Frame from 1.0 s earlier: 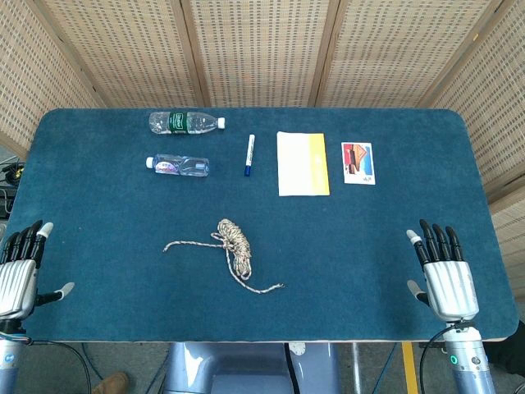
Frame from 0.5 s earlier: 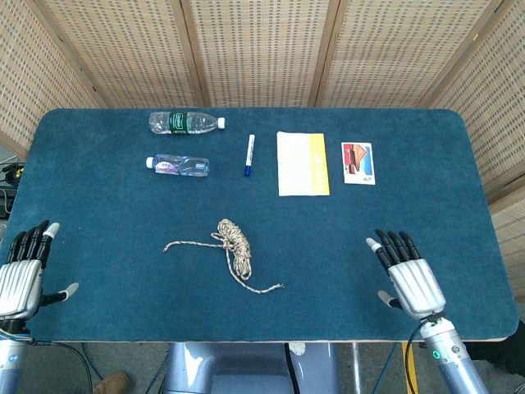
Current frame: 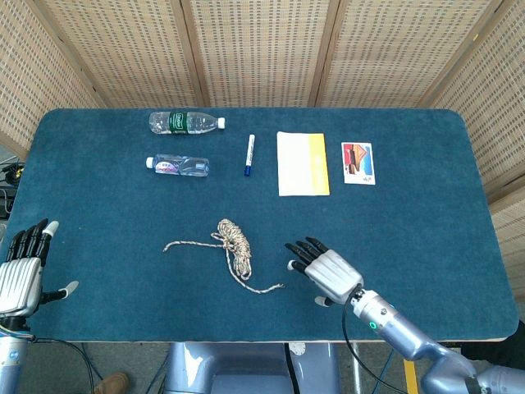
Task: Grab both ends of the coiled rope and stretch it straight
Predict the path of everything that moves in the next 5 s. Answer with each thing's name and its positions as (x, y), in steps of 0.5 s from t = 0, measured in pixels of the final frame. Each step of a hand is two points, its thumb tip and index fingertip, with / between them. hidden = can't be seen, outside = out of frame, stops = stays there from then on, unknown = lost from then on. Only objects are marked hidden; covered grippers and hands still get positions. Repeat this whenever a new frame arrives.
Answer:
left robot hand: (76, 282)/(57, 222) (80, 283)/(62, 222) (82, 284)/(65, 224) (84, 285)/(68, 225) (86, 285)/(70, 225) (87, 285)/(71, 226) (88, 286)/(73, 226) (106, 279)/(99, 222) (152, 259)/(156, 222) (172, 249)/(175, 230) (176, 246)/(179, 235)
right robot hand: (317, 300)/(290, 267) (291, 293)/(276, 276) (282, 294)/(272, 281) (276, 293)/(269, 284) (273, 293)/(268, 287) (272, 293)/(269, 289) (271, 293)/(269, 290) (273, 292)/(271, 289) (278, 290)/(276, 286) (282, 291)/(279, 287) (283, 291)/(280, 287)

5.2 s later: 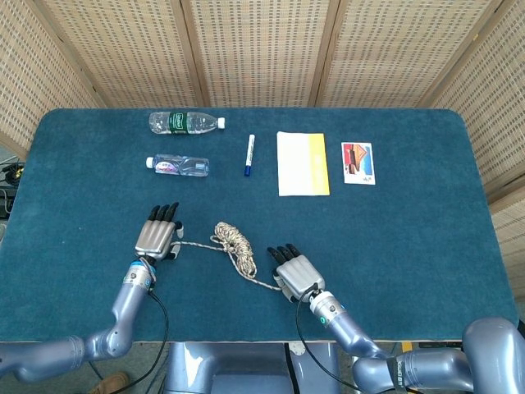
coiled beige rope: (234, 250) (234, 250) (234, 250) (235, 250) (235, 250) (237, 248) (242, 244) (247, 245) (247, 239) (247, 243) (247, 247)
left robot hand: (178, 245)/(180, 236) (180, 245)/(181, 241) (181, 245)/(182, 242) (182, 245)/(182, 242) (182, 245)/(183, 241) (179, 239)/(180, 235) (173, 228)/(173, 224) (158, 225)/(158, 221) (141, 223)/(141, 219) (136, 233)/(137, 202) (114, 240)/(107, 185)
right robot hand: (283, 291)/(281, 287) (283, 290)/(281, 287) (284, 290)/(282, 286) (285, 290)/(283, 286) (285, 289)/(283, 286) (294, 281)/(293, 278) (321, 262)/(319, 258) (357, 251)/(356, 246) (377, 248)/(376, 244) (382, 255)/(377, 222) (388, 258)/(383, 204)

